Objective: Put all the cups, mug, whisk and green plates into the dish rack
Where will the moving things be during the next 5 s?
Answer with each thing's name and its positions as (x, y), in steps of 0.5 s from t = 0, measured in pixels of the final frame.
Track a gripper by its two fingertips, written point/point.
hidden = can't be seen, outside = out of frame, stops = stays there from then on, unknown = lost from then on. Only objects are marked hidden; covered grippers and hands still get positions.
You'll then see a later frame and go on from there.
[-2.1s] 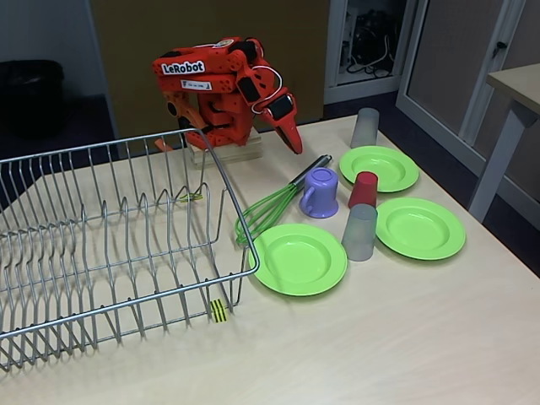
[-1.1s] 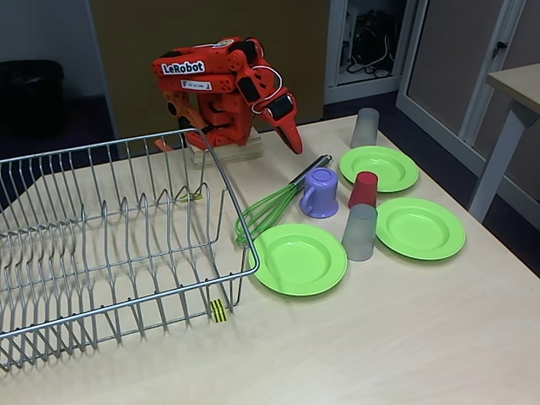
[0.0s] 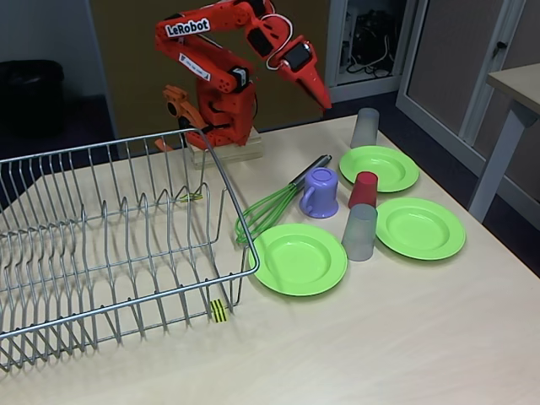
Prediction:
translucent gray cup: (365, 129) (365, 129) (365, 129) (365, 129) (369, 123) (379, 120) (291, 167) (128, 244) (84, 275) (90, 284) (95, 288)
gripper: (328, 113)/(328, 113) (377, 89)/(377, 90) (373, 102)/(373, 122) (373, 108)/(373, 127) (372, 113)/(372, 120) (398, 89)/(404, 95) (285, 163)/(300, 163) (105, 247)/(106, 257) (89, 260)/(88, 271) (87, 265)/(90, 289) (82, 258)/(86, 283)

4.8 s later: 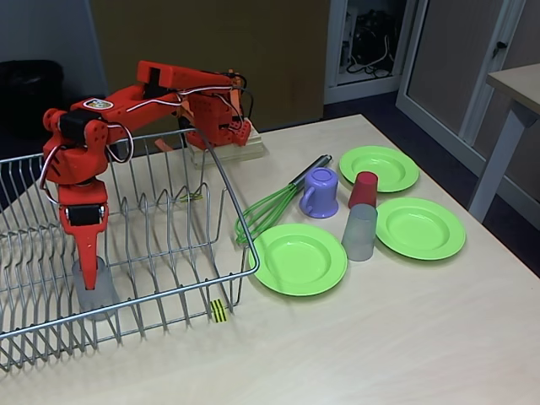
translucent gray cup: (359, 232) (359, 232) (359, 232) (359, 232) (359, 234) (358, 235) (374, 219) (286, 173) (173, 260) (149, 292) (149, 291)
gripper: (85, 267)/(88, 293) (106, 222)/(116, 244) (279, 170)/(297, 182) (369, 186)/(394, 203) (362, 208)/(382, 229) (355, 220)/(368, 236) (369, 206)/(382, 214) (279, 161)/(291, 161) (168, 242)/(171, 253) (143, 276)/(144, 289) (141, 267)/(143, 295)

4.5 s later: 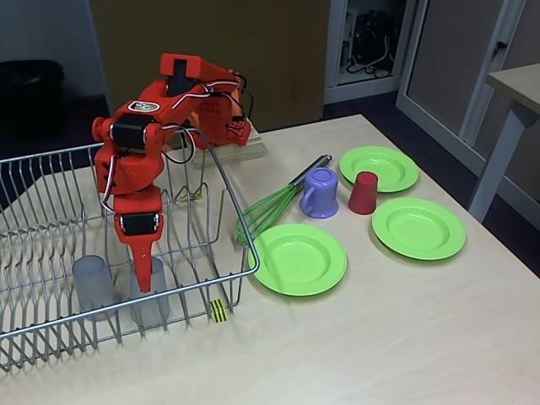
gripper: (143, 276)/(144, 289) (141, 267)/(143, 295) (163, 213)/(170, 235) (304, 129)/(317, 139) (338, 134)/(346, 152) (322, 163)/(329, 183) (315, 182)/(322, 200) (310, 181)/(317, 201) (311, 171)/(319, 191) (314, 171)/(324, 192) (311, 187)/(317, 201)

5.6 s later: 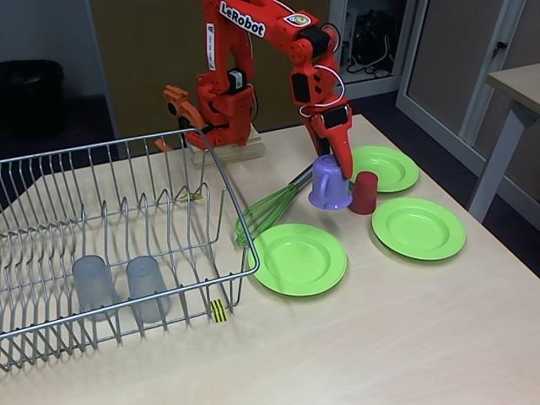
purple mug: (330, 182) (276, 139) (177, 221) (193, 251) (201, 270) (204, 268) (196, 270) (187, 284) (183, 290) stops
gripper: (330, 172)/(343, 180) (274, 136)/(291, 134) (185, 207)/(189, 221) (198, 235)/(204, 252) (202, 256)/(211, 275) (195, 243)/(210, 268) (192, 253)/(205, 277) (179, 269)/(192, 293) (173, 268)/(189, 301) (180, 258)/(200, 292) (190, 210)/(210, 236)

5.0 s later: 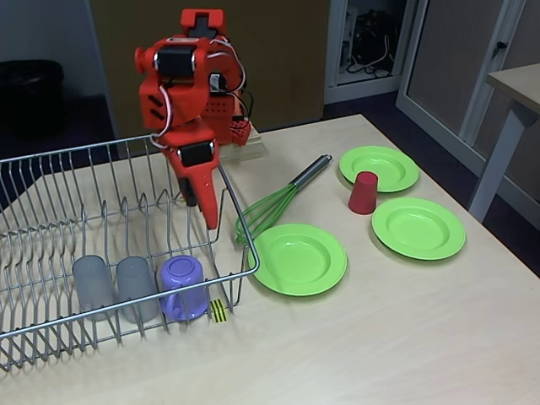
red cup: (364, 192) (364, 192) (364, 192) (364, 192) (364, 193) (337, 187) (292, 177) (247, 166) (225, 196) (203, 227) (200, 226)
gripper: (190, 210)/(210, 236) (314, 127)/(333, 138) (354, 141)/(369, 161) (363, 167)/(379, 189) (366, 177)/(381, 196) (359, 182)/(365, 190) (352, 146)/(363, 151) (238, 161)/(247, 164) (195, 225)/(201, 234) (192, 236)/(197, 245) (196, 216)/(202, 224)

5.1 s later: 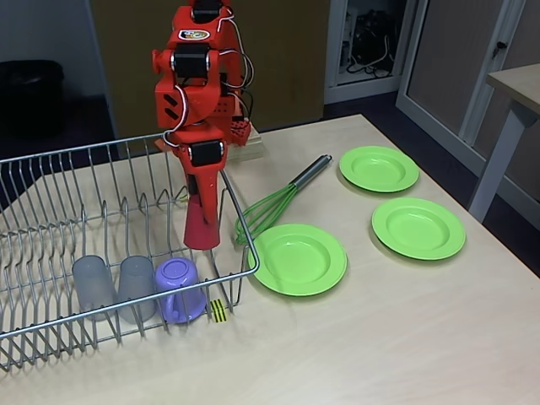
red cup: (202, 222) (208, 245) (204, 262) stops
green whisk with metal handle: (280, 201) (280, 201) (280, 201) (280, 201) (280, 201) (280, 201) (280, 201) (280, 201) (283, 202) (290, 205) (294, 206)
green plate: (379, 169) (379, 169) (379, 169) (379, 169) (379, 169) (379, 169) (379, 169) (379, 169) (381, 169) (390, 170) (397, 170)
gripper: (199, 213)/(206, 221) (204, 235)/(210, 244) (198, 252)/(205, 264) (194, 243)/(213, 273) (220, 175)/(242, 190) (300, 132)/(306, 135) (309, 142)/(330, 153) (301, 163)/(324, 174) (300, 179)/(321, 187) (303, 191)/(313, 194) (301, 198)/(313, 204)

